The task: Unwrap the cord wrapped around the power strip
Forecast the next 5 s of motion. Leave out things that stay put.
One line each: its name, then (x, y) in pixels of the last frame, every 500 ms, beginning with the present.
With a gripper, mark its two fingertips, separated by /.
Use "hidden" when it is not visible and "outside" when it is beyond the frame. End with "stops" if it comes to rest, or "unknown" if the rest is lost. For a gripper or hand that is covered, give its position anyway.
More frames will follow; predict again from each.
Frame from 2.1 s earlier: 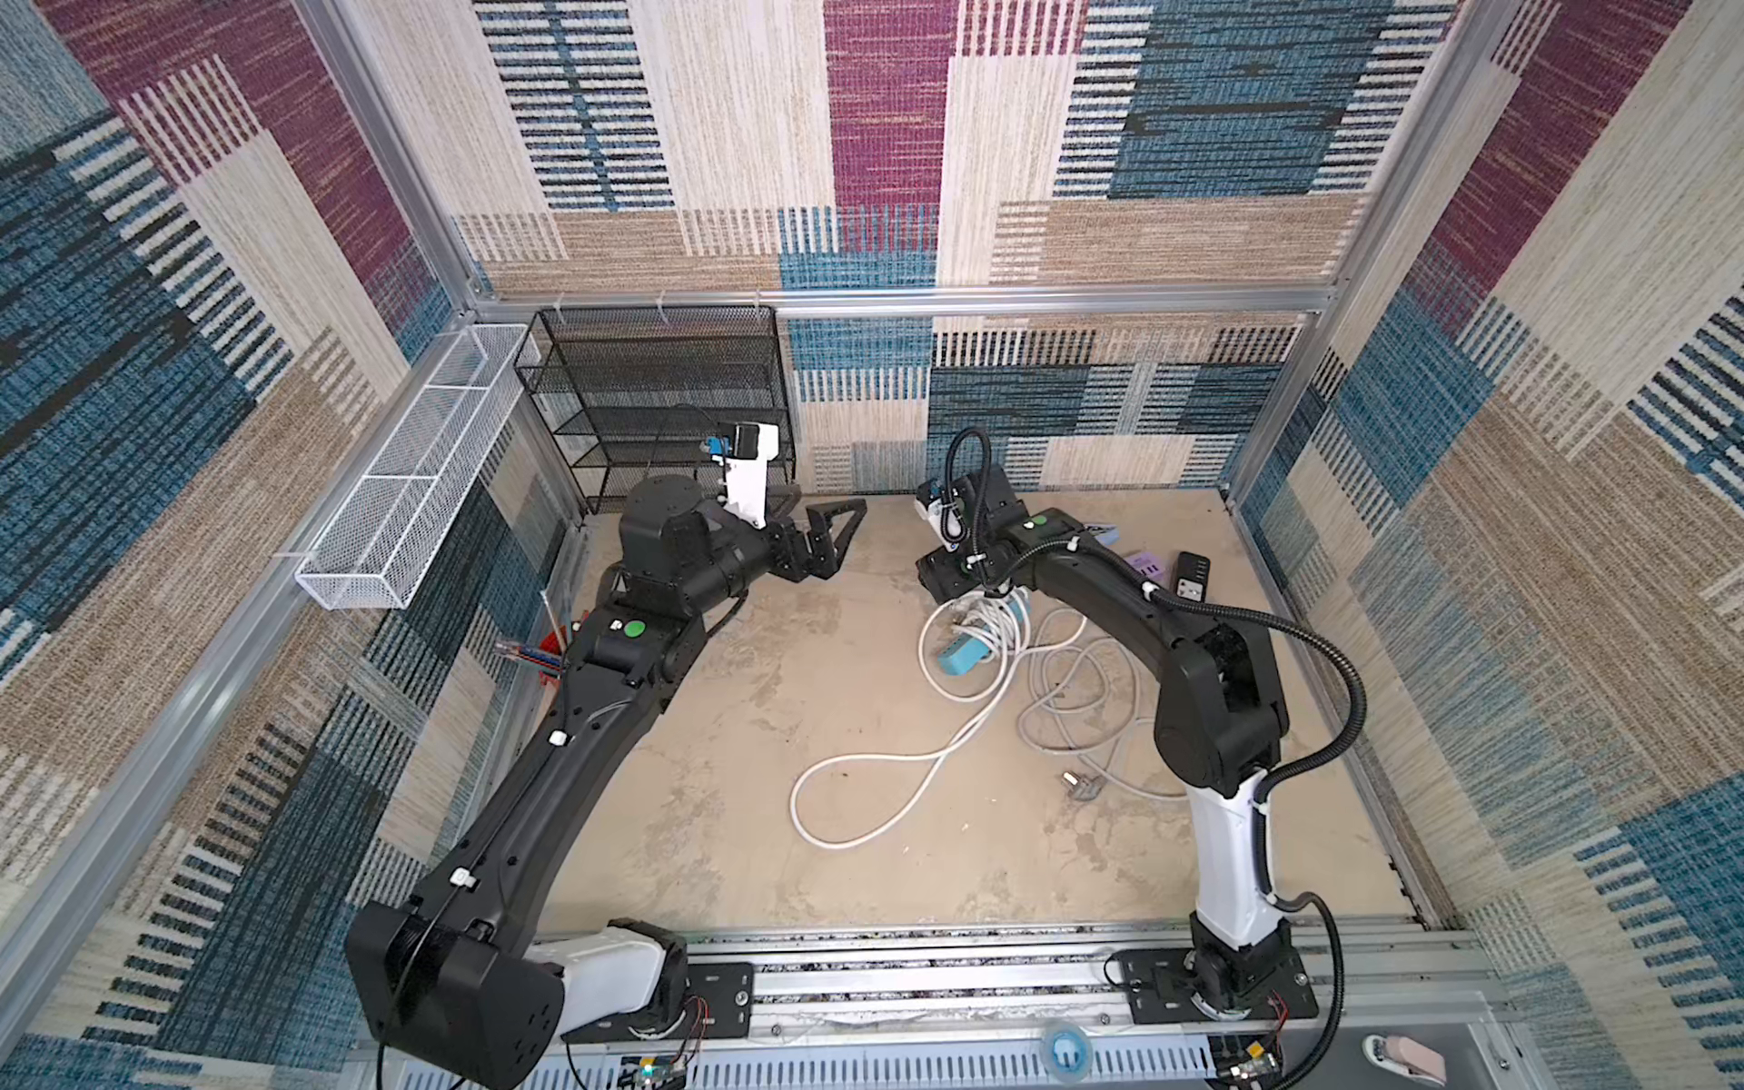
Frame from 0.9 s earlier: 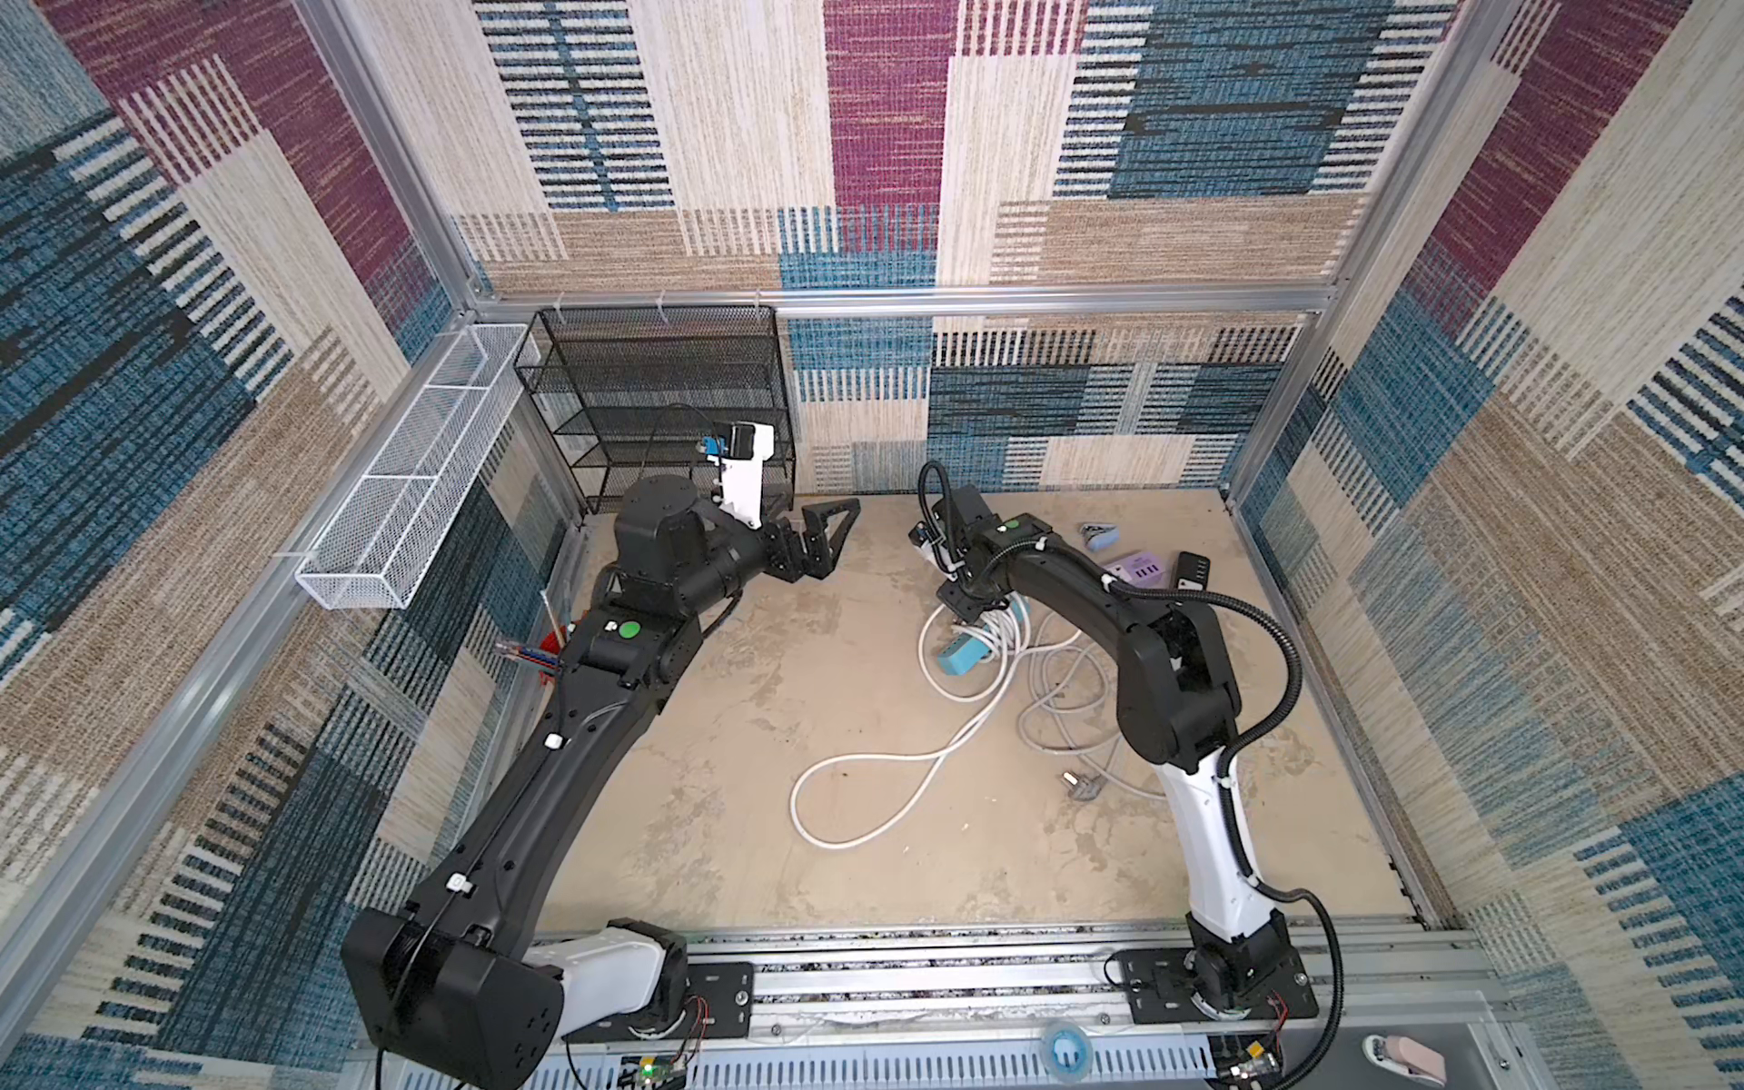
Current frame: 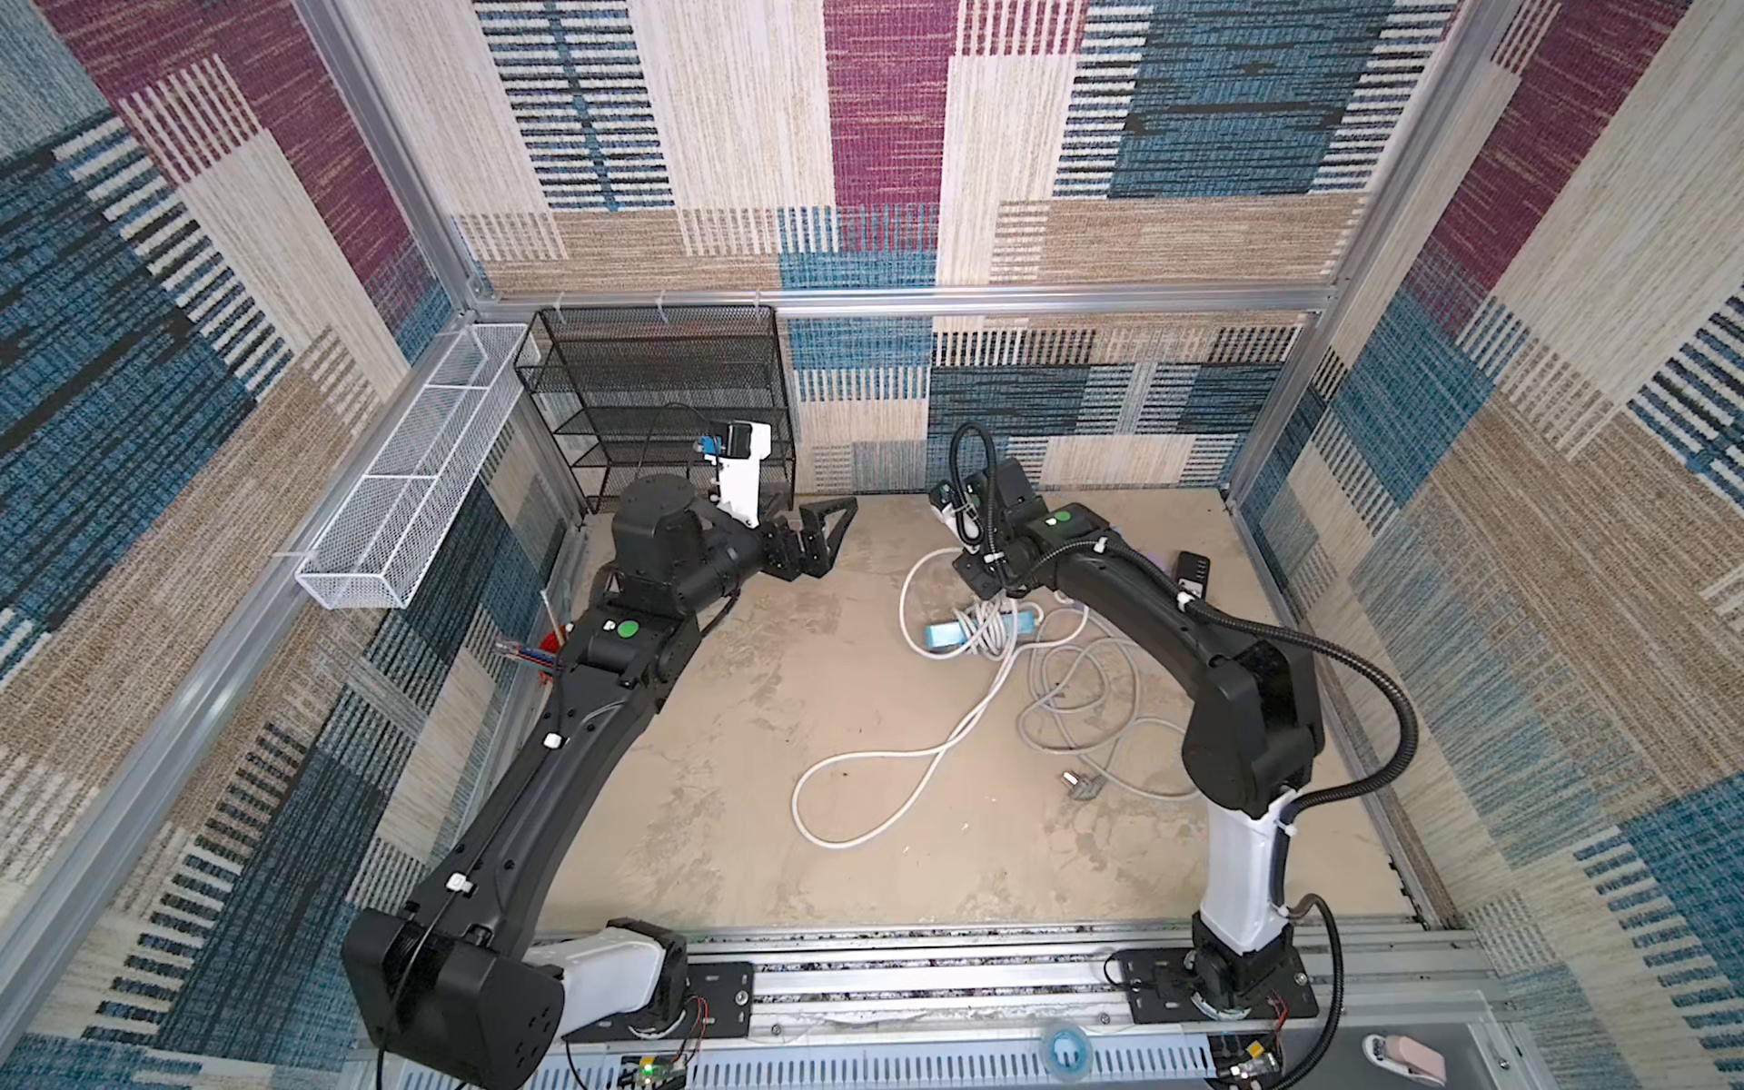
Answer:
blue power strip: (981, 629) (973, 629) (973, 627) (973, 627) (974, 627) (976, 626) (960, 624) (921, 624) stops
white cord of the blue power strip: (989, 624) (984, 621) (984, 619) (984, 619) (984, 617) (985, 616) (969, 613) (924, 606) stops
long white cord of the purple power strip: (943, 692) (937, 730) (935, 741) (935, 743) (936, 731) (937, 720) (935, 715) stops
robot's left gripper: (790, 488)/(854, 504) (789, 488)/(853, 504) (789, 489)/(853, 504) (790, 489)/(854, 505) (790, 489)/(854, 505) (795, 492)/(858, 507) (795, 493)/(858, 508) (795, 493)/(858, 508) (779, 492)/(847, 506) (750, 486)/(825, 499) (750, 487)/(825, 501)
robot's right gripper: (977, 563)/(981, 559) (991, 650)/(994, 647) (989, 735)/(993, 733) (951, 729)/(990, 704) (979, 639)/(1027, 618) (1014, 600)/(1062, 596) (997, 606)/(1039, 608) (897, 558)/(929, 558) (930, 572)/(973, 562) (964, 701)/(1013, 693) (965, 693)/(1005, 691)

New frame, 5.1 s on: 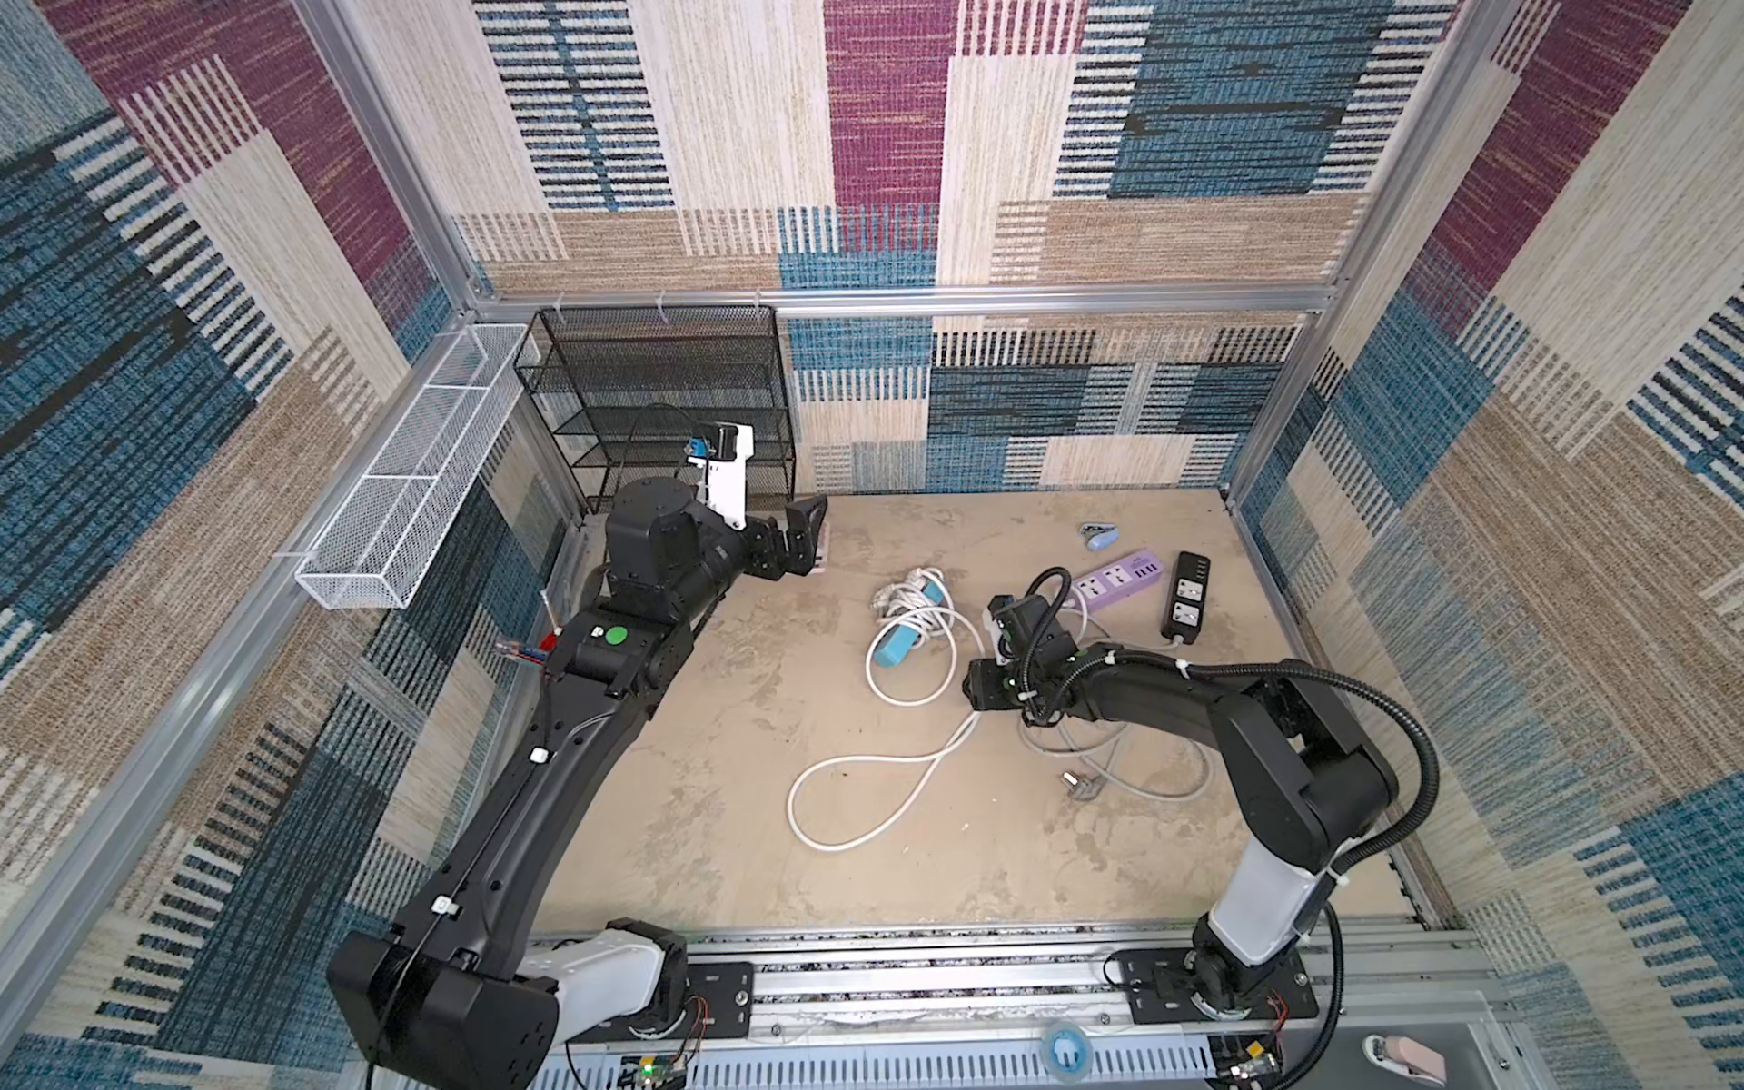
purple power strip: (1112, 580) (1110, 580) (1122, 580) (1138, 580) stops
long white cord of the purple power strip: (926, 711) (929, 711) (971, 706) (1023, 699) (1054, 697) (1053, 703) (1051, 705) (1050, 703) (1049, 701) (1055, 705) (1062, 711)
robot's left gripper: (750, 487)/(825, 502) (751, 488)/(827, 503) (750, 487)/(826, 502) (748, 486)/(824, 502) (748, 487)/(824, 502) (748, 488)/(824, 503) (748, 487)/(824, 503) (748, 488)/(824, 504) (749, 488)/(825, 504) (749, 488)/(824, 503) (772, 563)/(841, 557)
robot's right gripper: (964, 688)/(996, 686) (969, 676)/(974, 675) (1005, 620)/(1009, 619) (1155, 608)/(1161, 609) (1125, 661)/(1169, 670) (1053, 592)/(1116, 593) (950, 629)/(1000, 614) (947, 651)/(977, 640) (960, 603)/(964, 602) (1042, 595)/(1047, 594) (1068, 672)/(1082, 673)

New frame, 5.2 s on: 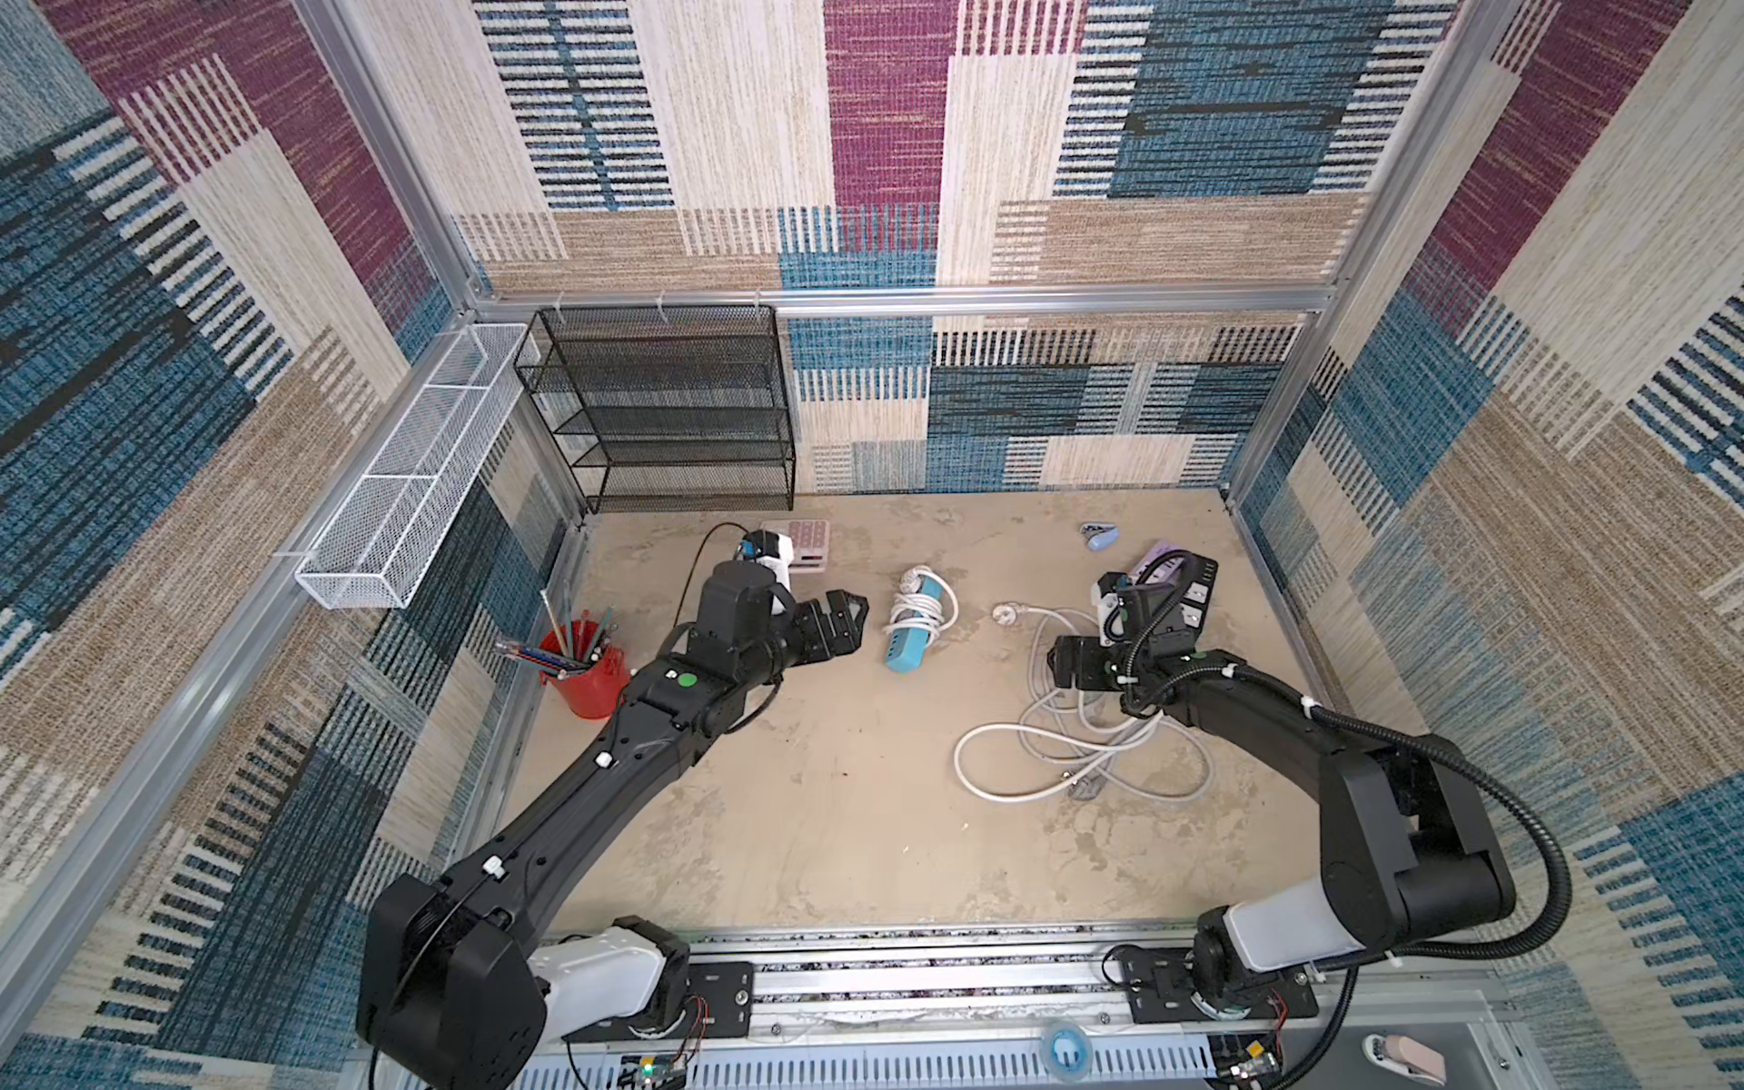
robot's left gripper: (802, 618)/(864, 604) (878, 685)/(916, 651) (904, 682)/(919, 639) (913, 675)/(916, 630) (906, 671)/(904, 633) (894, 660)/(885, 624) (891, 658)/(879, 626) (888, 649)/(885, 642) (897, 666)/(888, 625) (881, 678)/(878, 632) (869, 660)/(876, 616)
robot's right gripper: (1049, 659)/(1108, 660) (1053, 611)/(1116, 611) (1056, 606)/(1120, 603) (1052, 605)/(1117, 600) (1052, 604)/(1116, 599) (1049, 605)/(1114, 598) (1046, 606)/(1111, 599) (1043, 605)/(1108, 597) (985, 598)/(1043, 583) (913, 610)/(957, 595) (917, 606)/(932, 602)

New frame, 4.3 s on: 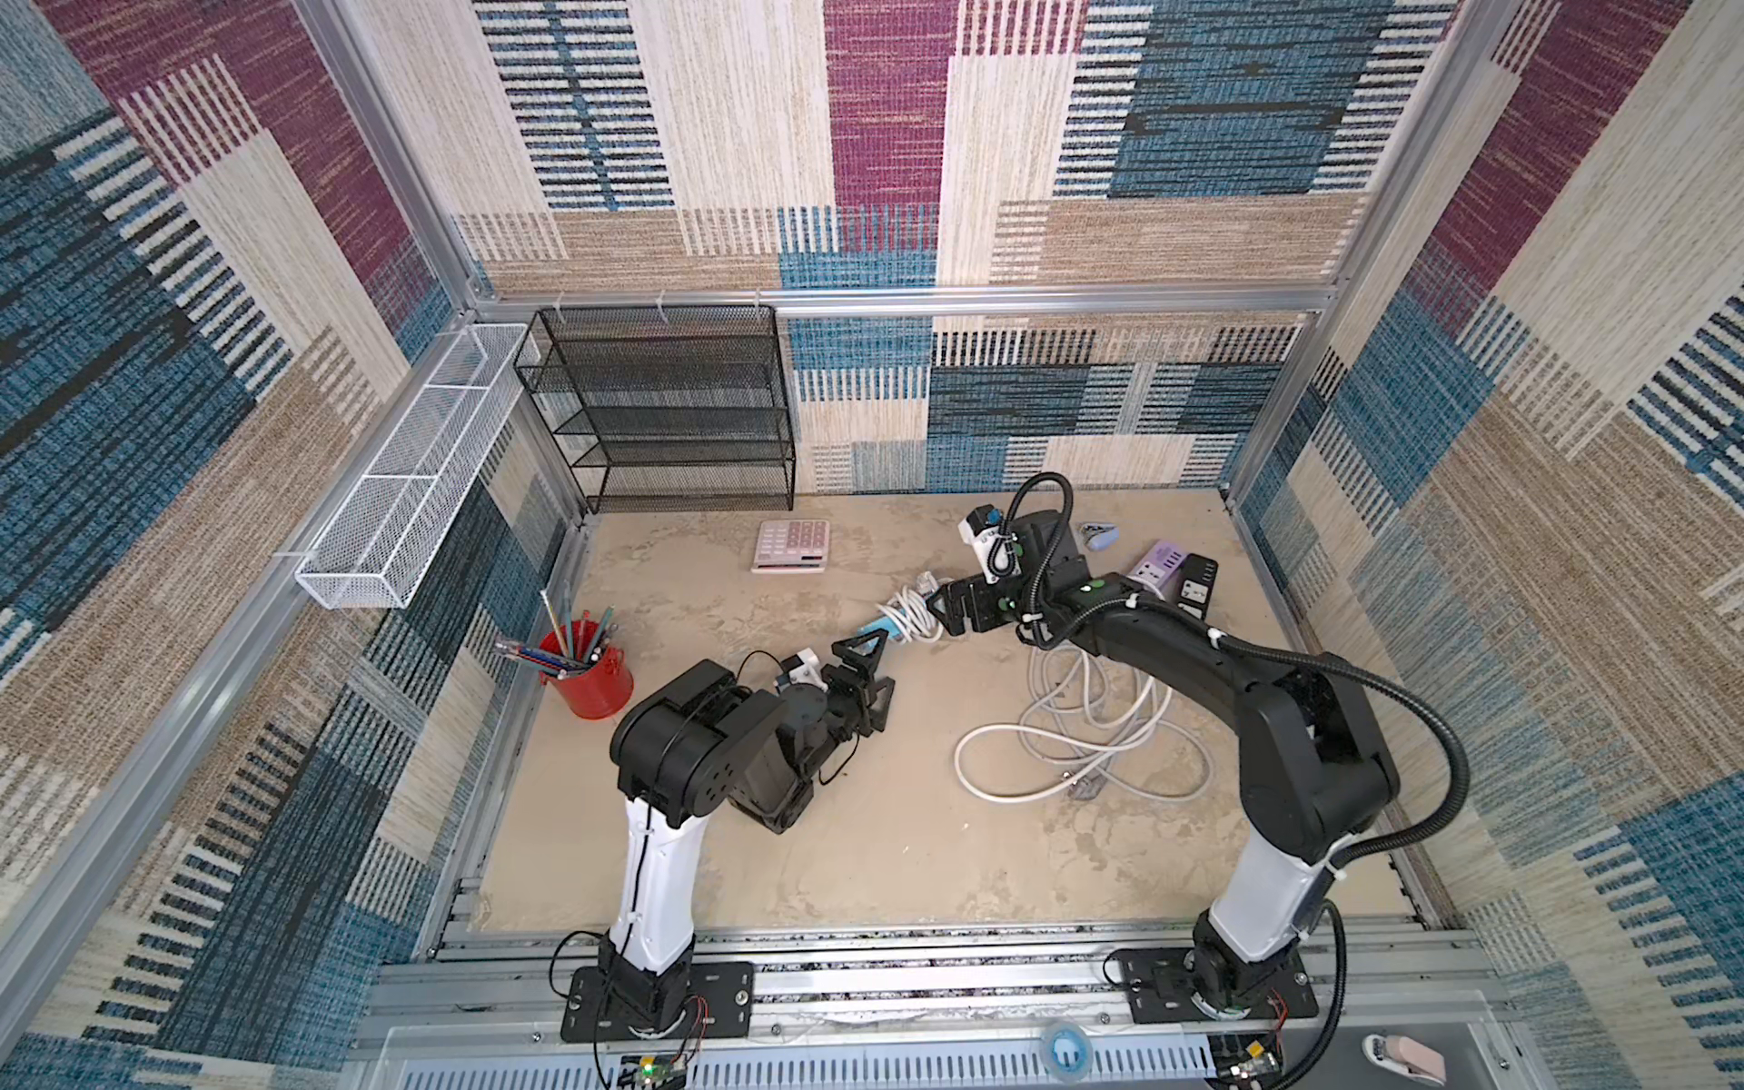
blue power strip: (910, 616) (913, 614) (916, 613) (927, 584) (939, 555) (947, 531) (942, 529) (942, 526) (945, 521) (937, 482) (921, 436)
white cord of the blue power strip: (918, 610) (918, 609) (918, 608) (931, 578) (944, 547) (953, 522) (948, 517) (949, 510) (955, 503) (951, 469) (943, 431)
robot's left gripper: (890, 680)/(884, 634) (872, 673)/(872, 627) (865, 651)/(878, 609) (853, 630)/(870, 590) (862, 580)/(861, 536) (893, 566)/(882, 520) (901, 555)/(887, 520) (906, 548)/(897, 527) (908, 537)/(900, 523) (895, 491)/(891, 477) (875, 434)/(882, 424)
robot's right gripper: (929, 605)/(981, 588) (906, 606)/(943, 595) (923, 597)/(927, 596) (927, 540)/(932, 539) (976, 522)/(980, 519) (970, 525)/(975, 521) (965, 520)/(970, 516) (964, 514)/(969, 510) (947, 524)/(988, 491) (971, 545)/(1038, 493) (986, 554)/(1054, 503)

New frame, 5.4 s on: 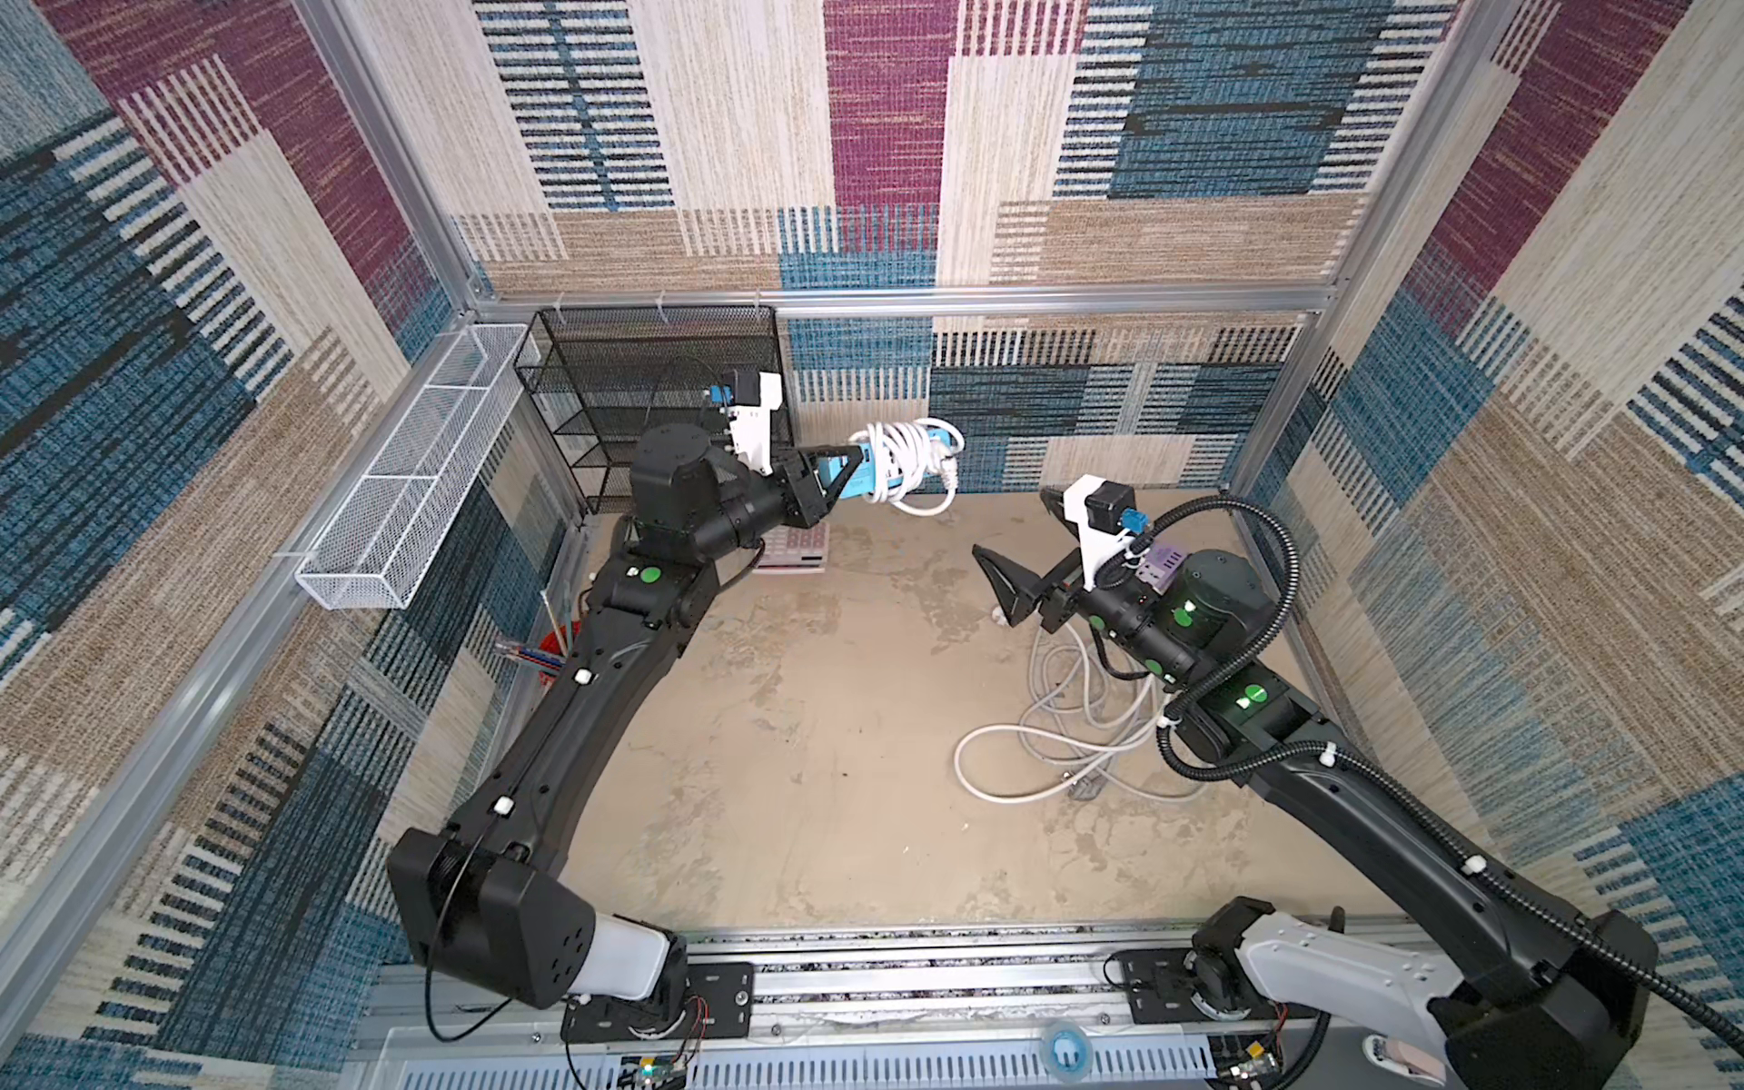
blue power strip: (888, 466) (863, 514) (863, 526) (867, 519) (869, 516) (875, 517) (869, 516) (875, 517) (864, 515) (871, 500) (879, 485)
white cord of the blue power strip: (910, 461) (887, 510) (887, 522) (890, 516) (890, 513) (894, 515) (889, 515) (900, 515) (891, 515) (896, 501) (901, 488)
robot's left gripper: (843, 453)/(860, 453) (821, 508)/(842, 516) (823, 513)/(843, 525) (828, 511)/(847, 523) (827, 509)/(846, 521) (838, 516)/(859, 527) (834, 512)/(855, 522) (833, 514)/(854, 524) (823, 513)/(845, 522) (822, 506)/(843, 515) (833, 484)/(853, 495)
robot's right gripper: (976, 547)/(1040, 495) (924, 548)/(976, 501) (914, 562)/(953, 528) (912, 542)/(936, 520) (917, 537)/(922, 533) (921, 541)/(928, 535) (908, 541)/(917, 536) (956, 532)/(964, 527) (928, 555)/(936, 548) (909, 597)/(922, 579) (942, 591)/(983, 548)

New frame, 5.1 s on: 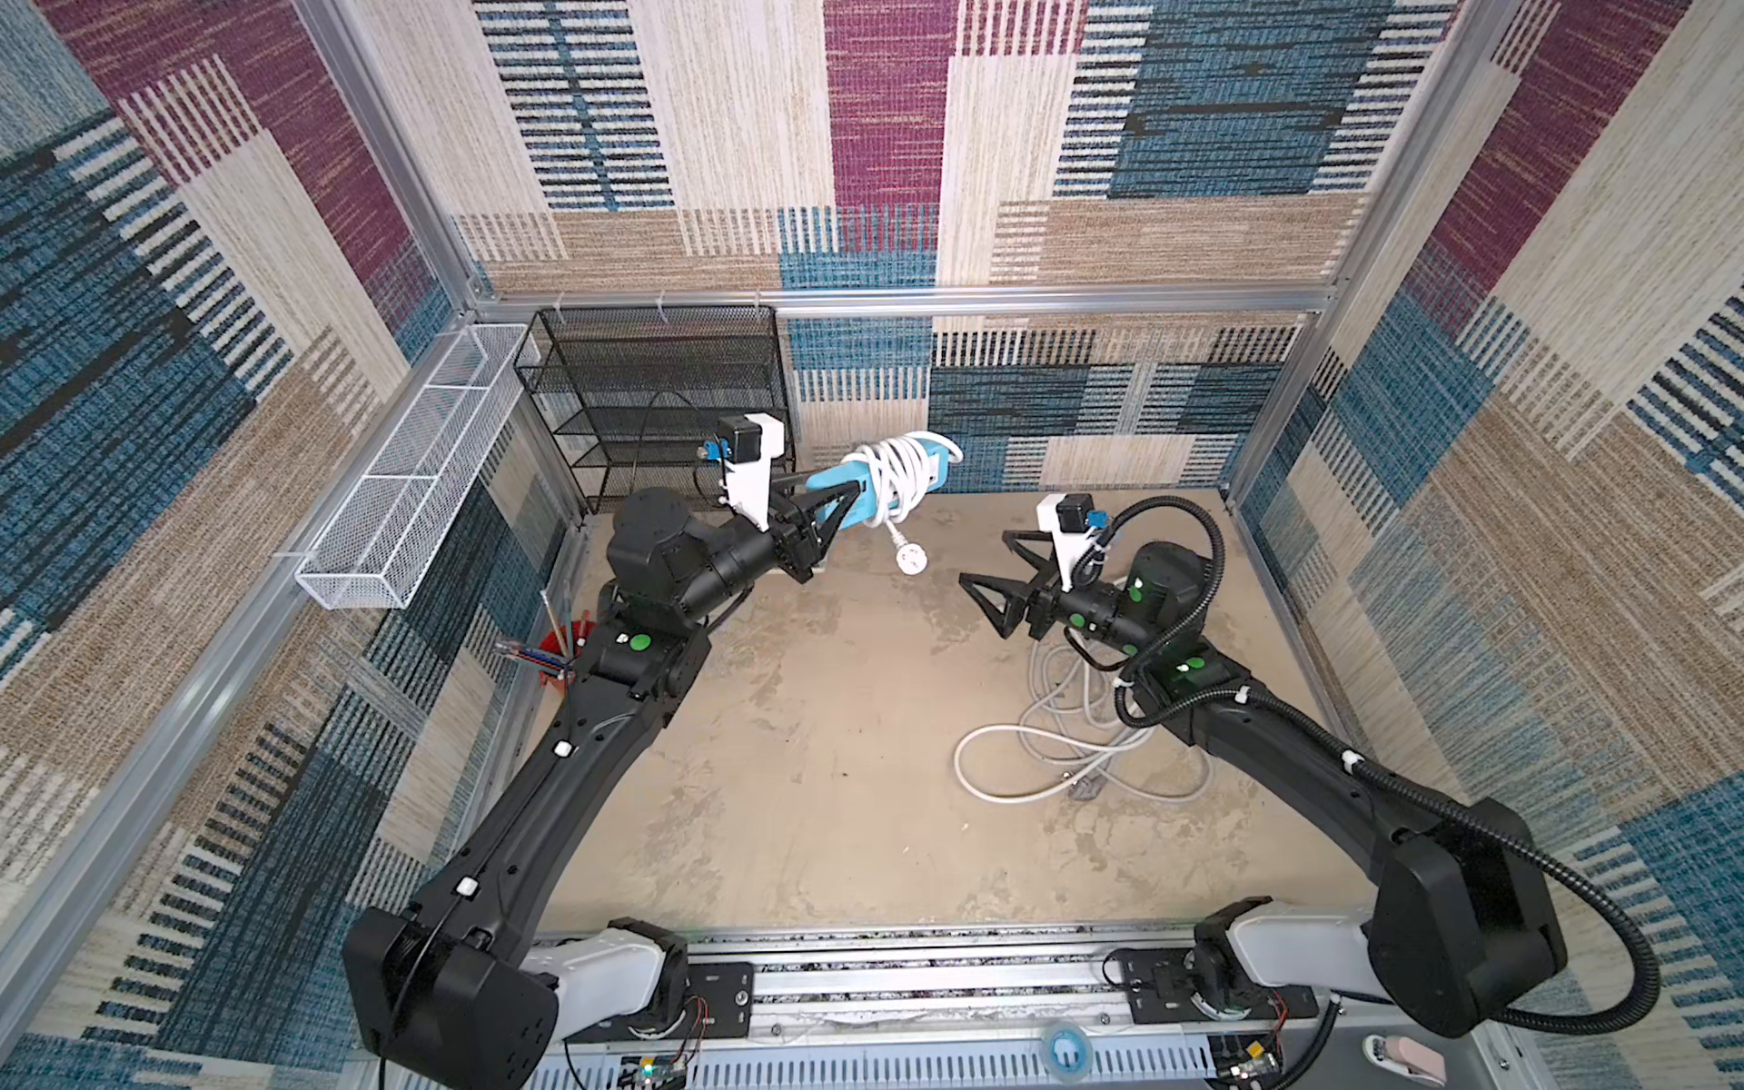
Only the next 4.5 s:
blue power strip: (880, 482) (910, 479) (924, 474) (934, 478) (938, 495) (943, 512) (911, 511) (872, 501) (930, 514) (958, 535)
white cord of the blue power strip: (902, 485) (936, 482) (946, 479) (954, 481) (962, 490) (970, 499) (949, 506) (910, 526) (952, 520) (988, 511)
robot's left gripper: (837, 474)/(856, 486) (864, 466)/(878, 479) (869, 451)/(878, 464) (876, 458)/(882, 472) (876, 470)/(882, 484) (892, 494)/(900, 507) (859, 495)/(875, 507) (831, 491)/(850, 503) (877, 494)/(888, 509) (915, 517)/(923, 532)
robot's right gripper: (960, 578)/(1001, 538) (975, 562)/(994, 523) (951, 552)/(951, 504) (922, 530)/(921, 492) (911, 505)/(911, 501) (970, 412)/(972, 407) (1016, 473)/(1020, 467) (967, 594)/(970, 590) (932, 564)/(934, 561) (996, 371)/(1000, 367)

